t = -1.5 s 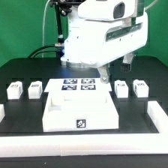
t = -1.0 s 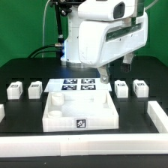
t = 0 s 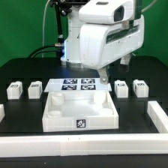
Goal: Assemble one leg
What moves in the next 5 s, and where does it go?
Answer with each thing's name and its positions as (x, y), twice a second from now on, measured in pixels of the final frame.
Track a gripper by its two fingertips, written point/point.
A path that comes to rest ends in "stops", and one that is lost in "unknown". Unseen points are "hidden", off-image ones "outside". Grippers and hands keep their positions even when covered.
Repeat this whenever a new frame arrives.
white square tabletop: (80, 109) (80, 109) (80, 109) (80, 110) (80, 110) (80, 110) (94, 115) (110, 120) (116, 121) stops
gripper: (108, 82)/(122, 73) (89, 85)/(88, 76) (79, 100)/(77, 89) (78, 101)/(78, 92) (78, 97)/(78, 96) (78, 97)/(78, 96) (90, 101)/(90, 101) (109, 107)/(108, 106) (114, 108)/(114, 107) (111, 108)/(111, 107) (112, 113)/(109, 103)

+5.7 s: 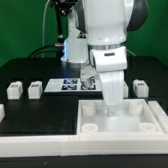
gripper: (112, 114)/(109, 102) (114, 92)/(115, 84) (133, 83)/(146, 76) (134, 82)/(158, 78) (141, 81)/(166, 78) (133, 81)/(156, 79) (134, 80)/(158, 79) (136, 84)/(159, 82) (134, 88)/(156, 87) (136, 89)/(152, 88) (139, 89)/(149, 88)

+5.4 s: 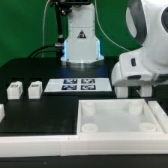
white square tabletop: (116, 122) (116, 122) (116, 122) (116, 122) (116, 122) (116, 122) (116, 122) (116, 121) (116, 120) (118, 119) (118, 119)
white table leg: (144, 88) (142, 73) (141, 58) (141, 44) (141, 46) (149, 70) (149, 89) (149, 105) (150, 107) (151, 108) (151, 108)
gripper: (139, 88)/(149, 88) (135, 65)/(146, 63) (134, 59)/(146, 57) (133, 35)/(148, 34) (131, 38)/(146, 37) (140, 64)/(156, 62) (141, 91)/(156, 89) (140, 97)/(156, 95) (142, 102)/(157, 100) (143, 103)/(158, 101) (137, 105)/(162, 102)

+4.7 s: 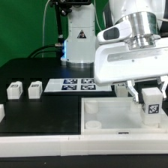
gripper: (143, 103)/(157, 101) (135, 105)/(165, 101) (133, 106)/(166, 101) (134, 97)/(166, 92) (136, 94)/outside (135, 104)/(166, 97) (142, 103)/(158, 100) (143, 103)/(159, 104) (149, 103)/(159, 108) (146, 102)/(166, 110) (139, 104)/outside

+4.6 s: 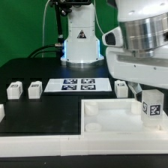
gripper: (145, 102)/outside (138, 105)/outside (142, 106)/outside (145, 105)/(162, 106) (141, 106)/(148, 111) (141, 106)/(149, 112) (133, 105)/(166, 106) (136, 108)/outside (139, 111)/(160, 107) (141, 110)/(157, 109) (144, 107)/(154, 112)

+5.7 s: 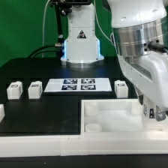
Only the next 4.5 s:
gripper: (145, 105)/(157, 116) (137, 106)/(166, 111) (135, 110)/outside (144, 108)/(159, 106) (145, 107)/(159, 111) (153, 105)/(158, 113) (151, 103)/(162, 116) (141, 105)/outside (133, 112)/outside (138, 112)/(160, 111)

